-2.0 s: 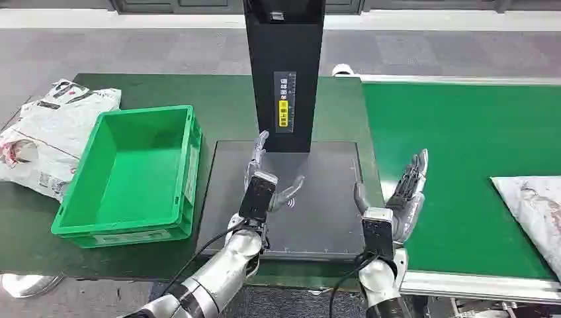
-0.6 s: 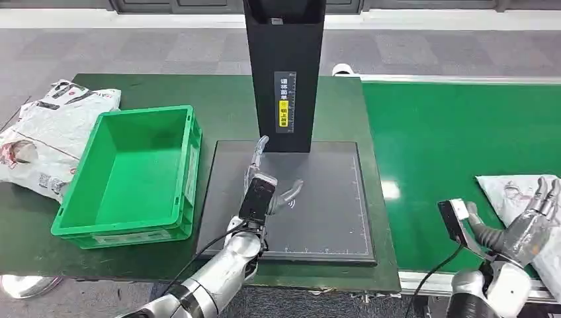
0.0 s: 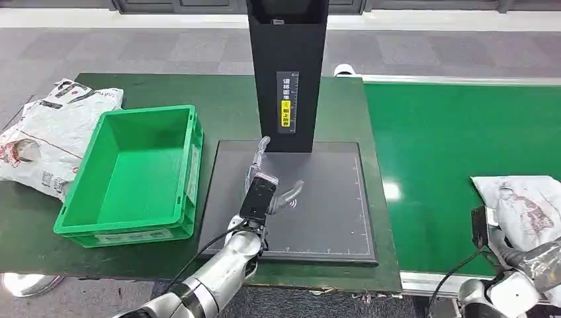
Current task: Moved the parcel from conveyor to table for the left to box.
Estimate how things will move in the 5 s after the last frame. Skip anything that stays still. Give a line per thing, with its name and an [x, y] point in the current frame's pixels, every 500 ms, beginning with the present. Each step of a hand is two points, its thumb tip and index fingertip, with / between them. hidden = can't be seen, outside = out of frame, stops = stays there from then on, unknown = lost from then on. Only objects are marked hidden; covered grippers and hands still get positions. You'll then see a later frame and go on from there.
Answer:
crumpled white mailer bag: [531, 227] [527, 229] [523, 231] [517, 232] [509, 234] [444, 206] [383, 191] [326, 181] [311, 199] [302, 210] [303, 211]
left robot hand: [302, 182]/[268, 137] [301, 179]/[266, 135] [298, 176]/[264, 134] [299, 176]/[265, 134] [297, 174]/[262, 134] [274, 163]/[236, 127] [259, 154]/[219, 119] [247, 146]/[206, 112] [250, 143]/[211, 110] [254, 143]/[219, 110] [286, 174]/[271, 141]
right robot hand: [493, 231]/[559, 239] [491, 248]/[548, 236] [486, 257]/[535, 239] [479, 256]/[521, 241] [476, 252]/[503, 238] [427, 190]/[445, 180] [364, 176]/[380, 169] [300, 177]/[316, 172] [293, 197]/[309, 158] [293, 206]/[320, 144] [346, 180]/[403, 138]

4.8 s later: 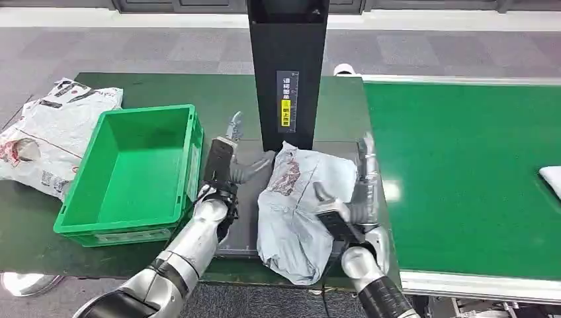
crumpled white mailer bag: [302, 211] [304, 212] [259, 174] [214, 136] [168, 98] [151, 121] [134, 144] [120, 162] stops
long white mailer with red print: [555, 183] [553, 187] [551, 190] [549, 192] [547, 195] [545, 198] [544, 201] [542, 204] [540, 207] [538, 209] [536, 212]
left robot hand: [273, 154]/[240, 112] [307, 206]/[316, 183] [258, 160]/[259, 137] [209, 115]/[201, 91] [160, 70]/[143, 46] [160, 96]/[148, 70] [160, 122]/[153, 95] [167, 145]/[163, 116] [202, 152]/[191, 120] [237, 160]/[219, 123] [273, 173]/[250, 134]
right robot hand: [317, 184]/[366, 134] [388, 172]/[457, 144] [397, 176]/[471, 150] [406, 180]/[485, 156] [415, 184]/[499, 162] [415, 191]/[495, 170] [415, 198]/[491, 178] [415, 204]/[487, 184] [418, 207]/[484, 182] [421, 211]/[480, 180] [430, 215]/[490, 187]

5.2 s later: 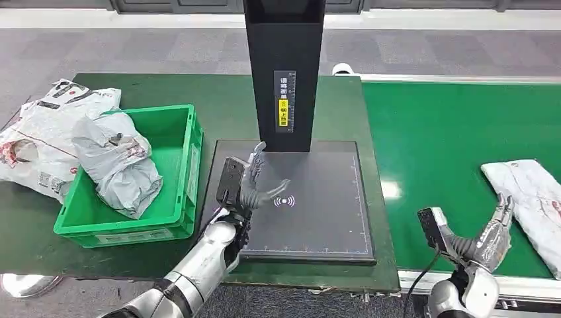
long white mailer with red print: [535, 213] [532, 215] [528, 216] [524, 217] [520, 217] [515, 217] [510, 218] [503, 218] [494, 219] [484, 224] [427, 186]
left robot hand: [288, 181]/[264, 143] [292, 185]/[267, 147] [292, 185]/[267, 149] [285, 184]/[259, 150] [280, 183]/[252, 150] [277, 182]/[249, 150] [273, 182]/[246, 150] [273, 178]/[245, 146] [269, 177]/[243, 144] [263, 176]/[238, 143] [254, 175]/[225, 145]
right robot hand: [438, 217]/[503, 194] [451, 225]/[516, 206] [486, 257]/[543, 242] [487, 258]/[542, 244] [487, 259]/[539, 245] [485, 258]/[536, 243] [483, 257]/[532, 241] [477, 256]/[523, 237] [470, 252]/[493, 242] [463, 251]/[479, 242] [428, 193]/[443, 187]

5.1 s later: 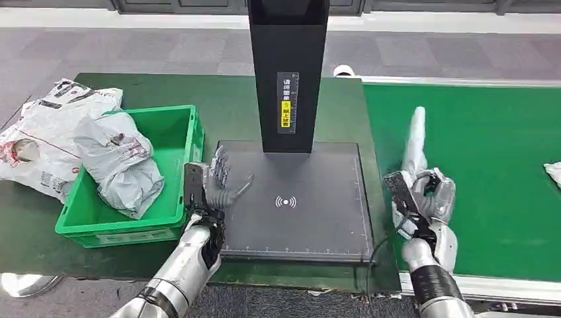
long white mailer with red print: [414, 176] [385, 180] stops
white mailer with faded red print: [556, 175] [554, 177] [553, 180] [551, 184] [550, 187] [549, 191] [547, 195] [545, 198] [543, 202] [541, 205] [536, 207]
left robot hand: [252, 175]/[223, 146] [254, 168]/[221, 136] [253, 167]/[221, 134] [255, 167]/[222, 136] [259, 168]/[227, 138] [262, 171]/[232, 138] [263, 171]/[234, 137] [261, 170]/[231, 135] [261, 169]/[230, 135] [263, 168]/[232, 135] [265, 168]/[236, 133]
right robot hand: [419, 179]/[434, 173] [336, 186]/[331, 183] [310, 202]/[316, 180] [345, 201]/[379, 172] [394, 204]/[450, 182] [411, 239]/[450, 216] [405, 221]/[411, 210] [396, 196]/[395, 188] [377, 189]/[386, 175] [380, 209]/[419, 177] [386, 216]/[410, 193]

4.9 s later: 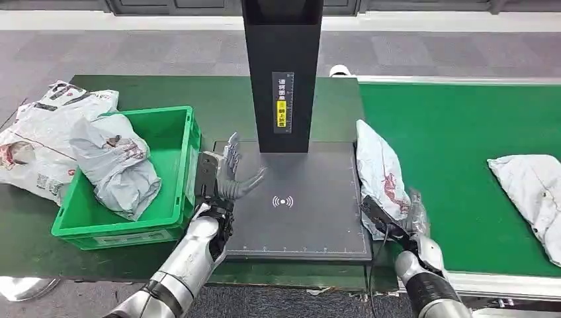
long white mailer with red print: [382, 181] [387, 177] [342, 194] [297, 211] [264, 223] [281, 214] [295, 206] [290, 223] [290, 223] [289, 216] [268, 204]
white mailer with faded red print: [536, 206] [533, 208] [530, 209] [526, 209] [522, 210] [518, 209] [514, 209] [508, 209] [504, 209] [500, 210] [495, 210]
left robot hand: [265, 168]/[236, 134] [266, 167]/[237, 133] [263, 165]/[232, 130] [260, 163]/[227, 128] [254, 160]/[218, 127] [236, 158]/[196, 128] [220, 155]/[177, 127] [260, 204]/[239, 158] [256, 213]/[236, 162] [264, 220]/[266, 194] [245, 202]/[242, 182]
right robot hand: [386, 216]/[412, 191] [388, 213]/[403, 201] [349, 219]/[357, 207] [309, 225]/[311, 212] [280, 229]/[280, 212] [293, 225]/[310, 193] [304, 221]/[335, 177] [353, 185]/[403, 144] [379, 185]/[419, 154] stops

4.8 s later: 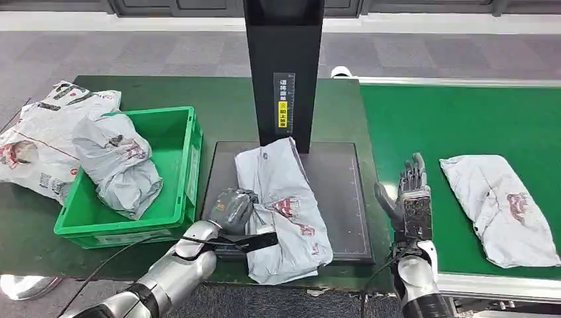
long white mailer with red print: [282, 212] [245, 193] [83, 125] [110, 141] [123, 148] [121, 148] stops
white mailer with faded red print: [497, 210] [493, 209] [486, 208] [480, 208] [475, 209] [469, 209] [463, 208] [458, 207] [452, 206] [424, 184] [392, 157]
left robot hand: [258, 216]/[256, 195] [225, 182]/[222, 162] [63, 138]/[42, 119] [114, 164]/[103, 145] [141, 174]/[135, 155] [121, 149]/[83, 133] [123, 134]/[74, 119] [217, 158]/[190, 121] [274, 169]/[253, 128] [272, 168]/[248, 130] [257, 165]/[229, 130]
right robot hand: [378, 184]/[418, 155] [379, 187]/[420, 158] [382, 194]/[424, 168] [392, 197]/[434, 171] [399, 197]/[441, 172] [402, 194]/[446, 170] [398, 191]/[446, 169] [420, 203]/[473, 179] [437, 235]/[478, 218] [423, 222]/[456, 207] [402, 197]/[428, 183]

